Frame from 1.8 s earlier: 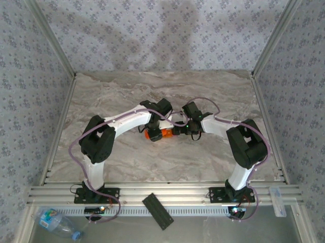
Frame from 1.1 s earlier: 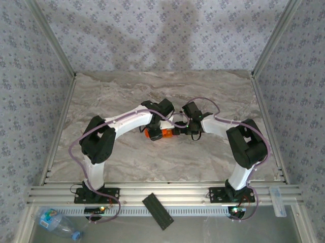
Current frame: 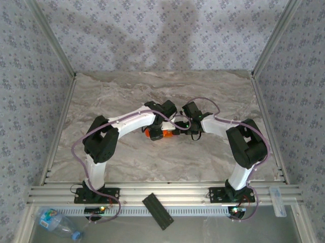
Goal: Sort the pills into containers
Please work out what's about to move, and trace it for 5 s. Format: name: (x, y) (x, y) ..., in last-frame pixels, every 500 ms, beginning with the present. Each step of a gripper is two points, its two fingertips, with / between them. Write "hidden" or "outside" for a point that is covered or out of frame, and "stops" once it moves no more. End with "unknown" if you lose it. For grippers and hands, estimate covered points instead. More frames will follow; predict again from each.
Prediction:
orange pill bottle: (155, 133) (153, 134) (152, 134) (153, 131) (155, 124) (157, 116) (159, 107) (160, 98) stops
robot's left gripper: (153, 128)/(155, 137) (151, 130)/(154, 138) (150, 131)/(153, 139) (151, 131)/(154, 139) (151, 128)/(156, 135) (154, 105)/(161, 112) (159, 95)/(166, 103) stops
robot's right gripper: (174, 131)/(186, 131) (174, 131)/(186, 131) (174, 131)/(186, 131) (174, 130)/(186, 130) (176, 126)/(188, 126) (190, 120)/(205, 121) (196, 124)/(210, 125) (196, 126)/(209, 126) stops

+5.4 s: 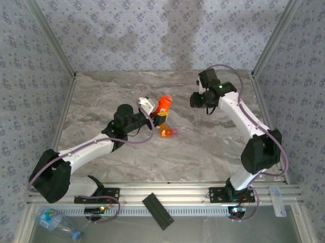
orange pill bottle: (163, 107) (162, 108) (162, 109) (163, 109) (164, 112) (165, 114) stops
orange bottle cap: hidden hidden (176, 96) (174, 99) (173, 103) (174, 106) stops
robot's left gripper: (161, 105)/(167, 112) (157, 105)/(162, 111) (162, 107)/(166, 114) (164, 107)/(167, 115) (164, 110)/(168, 118) (165, 112)/(168, 120) (165, 113)/(168, 121) (166, 112)/(168, 120) (165, 110)/(168, 118) (167, 107)/(170, 116) (168, 109)/(171, 118)
robot's right gripper: (194, 103)/(202, 104) (183, 92)/(190, 92) (175, 98)/(181, 96) (172, 101)/(178, 99) (172, 105)/(177, 104) (174, 109)/(179, 107) (173, 109)/(178, 108) (172, 109)/(176, 108) (174, 110)/(178, 108) stops

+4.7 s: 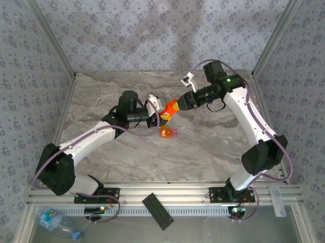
orange pill bottle: (167, 112) (167, 113) (167, 114) (167, 113) (168, 110) (168, 104) (167, 97) (167, 95) (168, 97) stops
orange bottle cap: (176, 104) (176, 106) (174, 107) (173, 106) (173, 103) (172, 97) (169, 89) stops
robot's left gripper: (167, 108)/(170, 117) (167, 110)/(170, 119) (166, 111)/(169, 120) (165, 109)/(168, 118) (166, 105)/(170, 114) (167, 98)/(171, 106) (164, 94)/(169, 101) (169, 95)/(173, 102) (170, 97)/(174, 103) stops
robot's right gripper: (175, 107)/(178, 106) (175, 110)/(178, 109) (173, 111)/(177, 110) (170, 108)/(175, 109) (168, 104)/(176, 105) (169, 100)/(181, 101) (185, 89)/(197, 90) (176, 84)/(189, 82) (168, 87)/(180, 84) (166, 90)/(177, 87) (169, 91)/(174, 89)

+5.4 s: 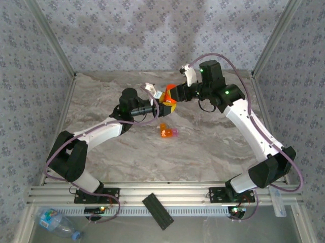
robot's right gripper: (169, 93)/(175, 90) (168, 94)/(174, 92) (166, 92)/(173, 91) (166, 91)/(179, 89) (178, 86)/(193, 83) (174, 91)/(186, 86) (169, 92)/(180, 87) (169, 91)/(177, 88) (170, 91)/(175, 88) (172, 92)/(177, 89) (172, 93)/(177, 90)

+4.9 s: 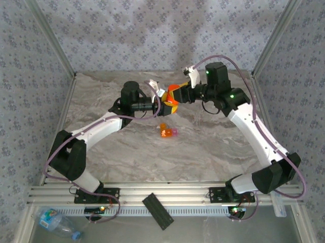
orange pill bottle: (173, 98) (171, 97) (170, 96) (169, 95) (169, 94) (170, 96) (171, 98) (170, 97) (169, 95) (168, 93) (172, 98)
orange bottle cap: (174, 89) (173, 88) (172, 87) (171, 86) (170, 86) (171, 87) (172, 88) (171, 88) (170, 86) (169, 84) (173, 88)
robot's left gripper: (174, 99)/(177, 106) (173, 98)/(176, 105) (170, 97)/(175, 103) (169, 94)/(174, 100) (168, 92)/(172, 98) (173, 98)/(175, 105) (173, 100)/(175, 106) (173, 98)/(176, 105) (169, 99)/(175, 104) (167, 92)/(172, 99) (173, 99)/(175, 106)
robot's right gripper: (172, 93)/(177, 90) (170, 92)/(176, 90) (168, 91)/(175, 90) (167, 91)/(179, 90) (181, 87)/(196, 83) (173, 91)/(183, 85) (169, 92)/(175, 88) (169, 90)/(174, 88) (167, 90)/(174, 90) (177, 89)/(190, 86) (173, 91)/(183, 86)

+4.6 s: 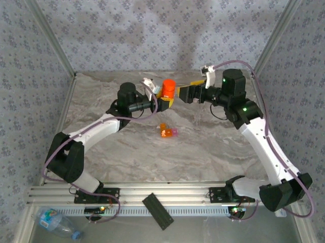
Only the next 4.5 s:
orange pill bottle: (168, 92) (172, 98) (172, 99) (170, 99) (169, 98) (171, 96) (172, 97) (173, 99) (173, 99) (172, 97)
orange bottle cap: (169, 84) (173, 88) (173, 90) (173, 90) (172, 90) (174, 88) stops
robot's left gripper: (169, 93)/(173, 99) (174, 100)/(175, 107) (174, 101)/(176, 108) (171, 101)/(175, 107) (169, 98)/(175, 104) (171, 96)/(175, 103) (175, 104)/(178, 110) (176, 102)/(179, 109) (174, 100)/(178, 107) (172, 99)/(177, 105)
robot's right gripper: (178, 89)/(190, 85) (173, 91)/(182, 86) (170, 92)/(176, 89) (168, 93)/(174, 92) (167, 90)/(177, 89) (181, 90)/(195, 86) (176, 94)/(186, 89) (173, 96)/(181, 92) (171, 93)/(178, 92) (169, 92)/(181, 91)

